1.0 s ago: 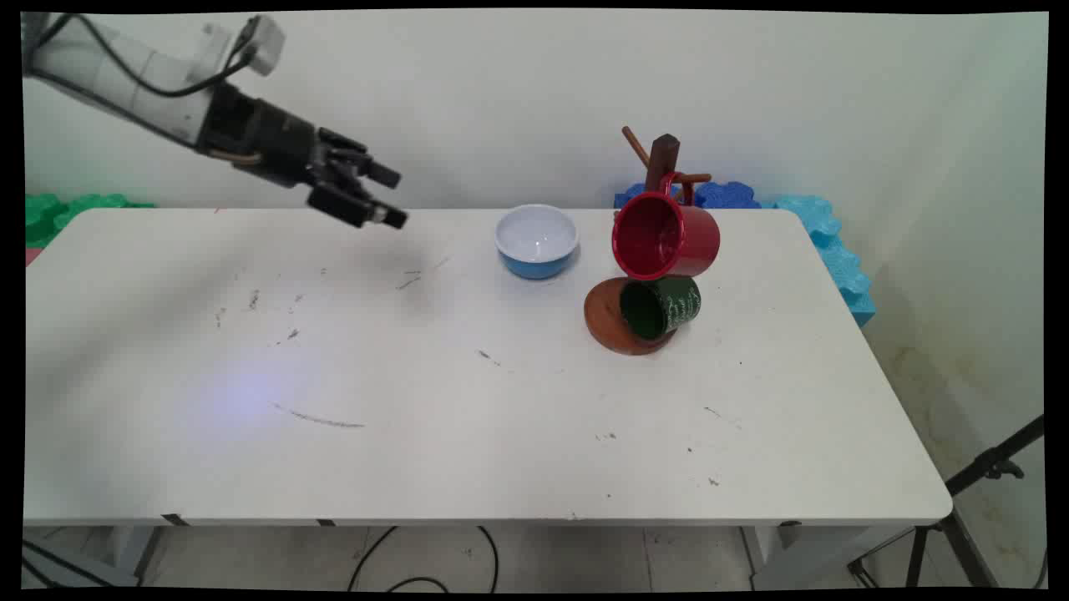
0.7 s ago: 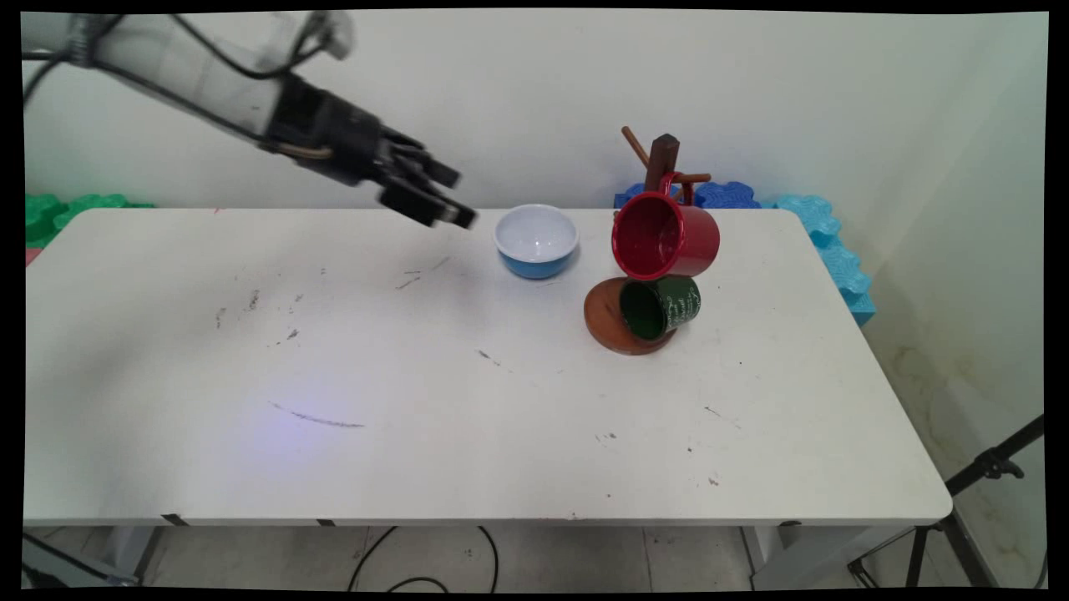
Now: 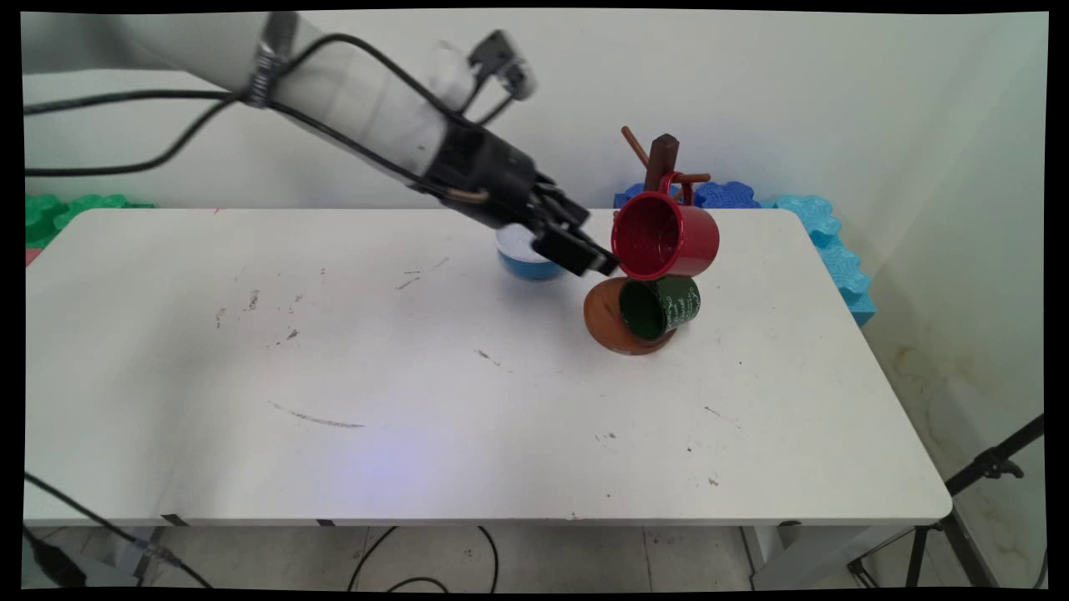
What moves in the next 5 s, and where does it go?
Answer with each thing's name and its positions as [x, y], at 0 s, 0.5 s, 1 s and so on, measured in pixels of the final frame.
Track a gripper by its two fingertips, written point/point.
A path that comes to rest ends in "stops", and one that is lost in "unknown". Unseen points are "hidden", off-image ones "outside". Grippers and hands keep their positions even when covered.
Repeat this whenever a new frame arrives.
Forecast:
red mug: [666, 235] [666, 235] [666, 235] [666, 235] [678, 239] [689, 226] [702, 212] [635, 213] [496, 224] [432, 243] [424, 260]
black robot gripper: [613, 265]/[588, 219] [674, 287]/[645, 236] [708, 289]/[671, 239] [700, 274]/[685, 254] [697, 270]/[692, 260] [703, 263]/[698, 253] [713, 255]/[708, 245] [639, 259]/[637, 248] [486, 269]/[488, 257] [419, 283]/[421, 272] [412, 295]/[414, 285]

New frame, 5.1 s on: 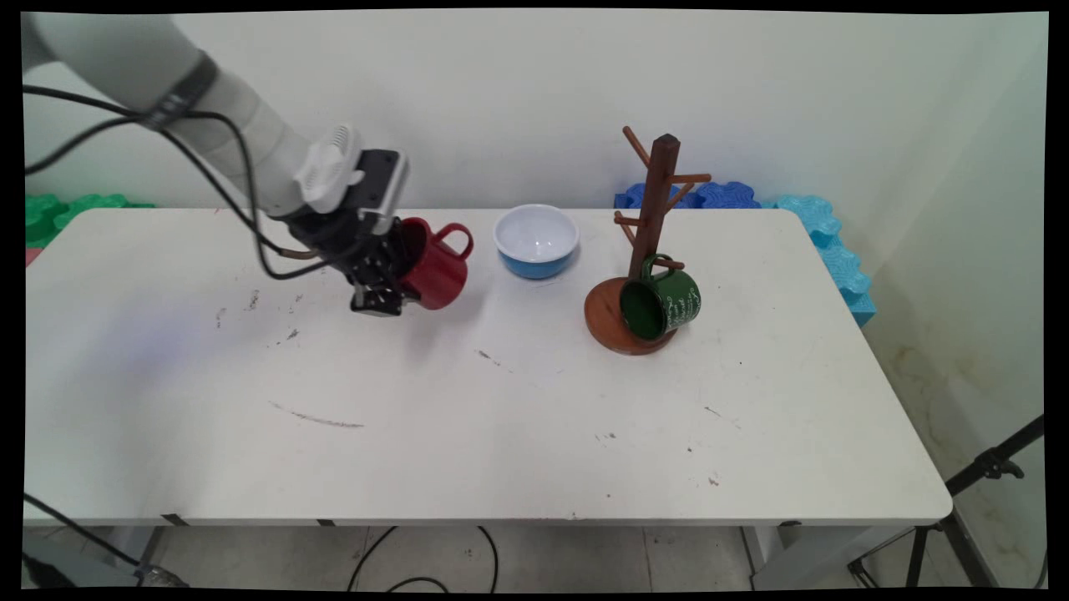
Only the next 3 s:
red mug: [426, 264] [450, 274] [465, 283] [475, 289] [479, 295] [487, 302] [494, 307]
black robot gripper: [414, 299]/[416, 289] [442, 306]/[444, 296] [459, 311]/[459, 301] [470, 316]/[470, 306] [474, 322]/[474, 312] [475, 331]/[480, 309] [473, 341]/[486, 304]

